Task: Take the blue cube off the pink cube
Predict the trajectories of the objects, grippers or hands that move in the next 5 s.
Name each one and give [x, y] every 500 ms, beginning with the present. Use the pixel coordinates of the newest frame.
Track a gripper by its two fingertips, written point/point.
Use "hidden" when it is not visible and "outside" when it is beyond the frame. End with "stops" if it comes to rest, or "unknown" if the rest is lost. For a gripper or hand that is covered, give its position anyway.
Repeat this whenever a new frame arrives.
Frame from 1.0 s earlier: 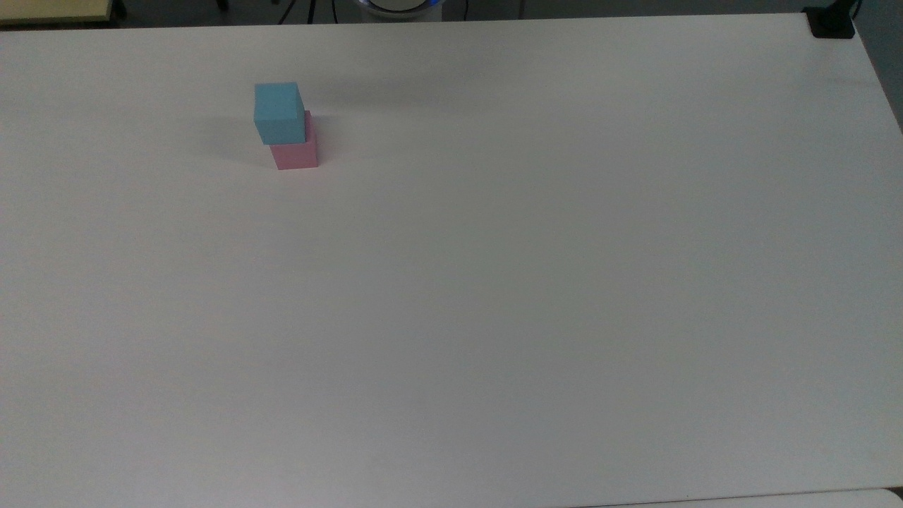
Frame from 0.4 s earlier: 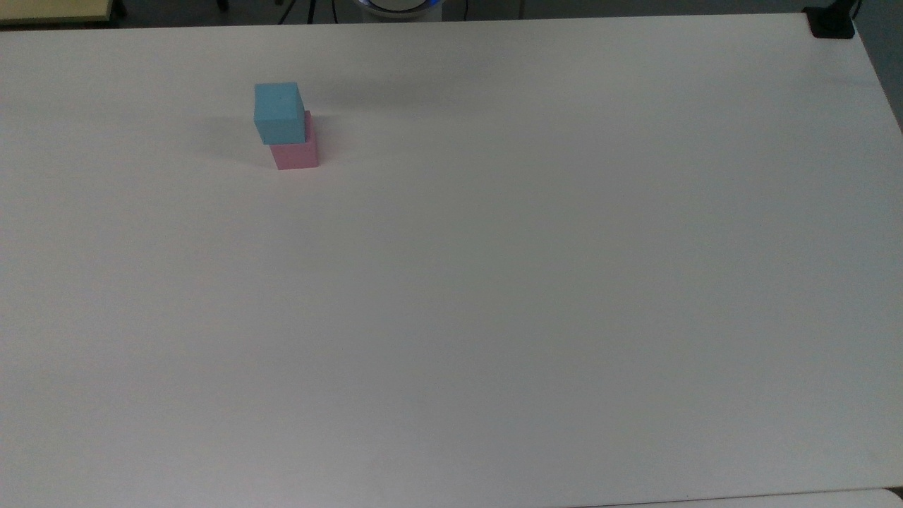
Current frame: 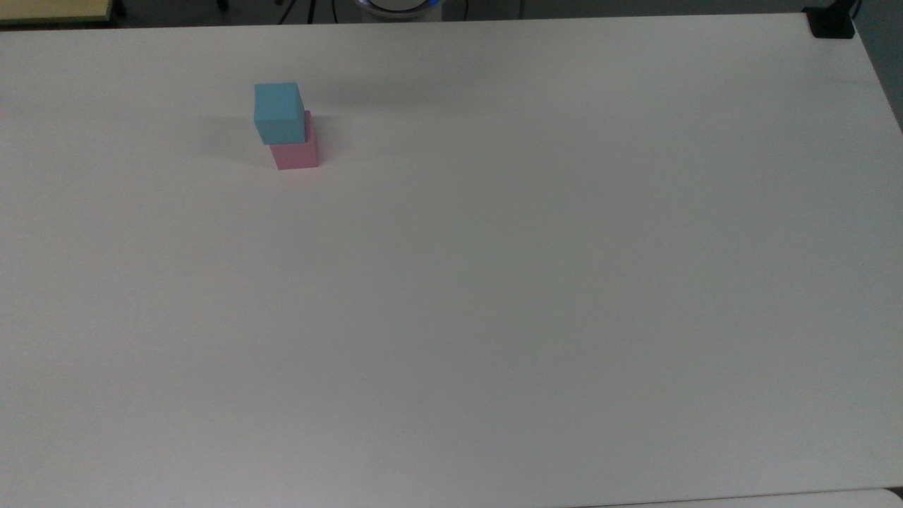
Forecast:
blue cube: [279, 113] [279, 113] [279, 113] [279, 113] [279, 113] [279, 112] [276, 110] [213, 78] [164, 74] [175, 106] [172, 106]
gripper: outside outside [232, 39]/[302, 35] [236, 71]/[301, 67] [241, 84]/[304, 80] [251, 103]/[302, 100] [259, 101]/[294, 97] [194, 64]/[228, 58] [149, 69]/[182, 64] [160, 99]/[193, 94] [131, 81]/[189, 81]

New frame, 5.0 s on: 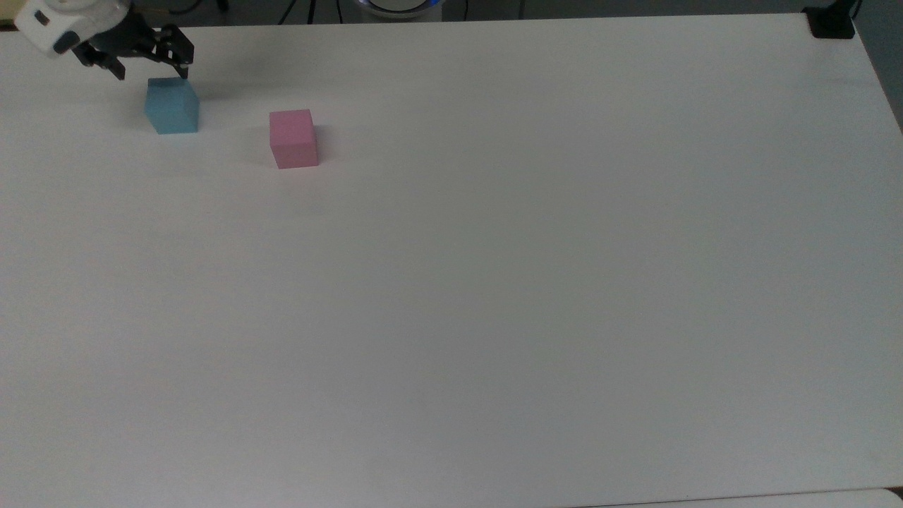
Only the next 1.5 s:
gripper: [127, 74]/[186, 74] [150, 13]/[212, 22] outside outside

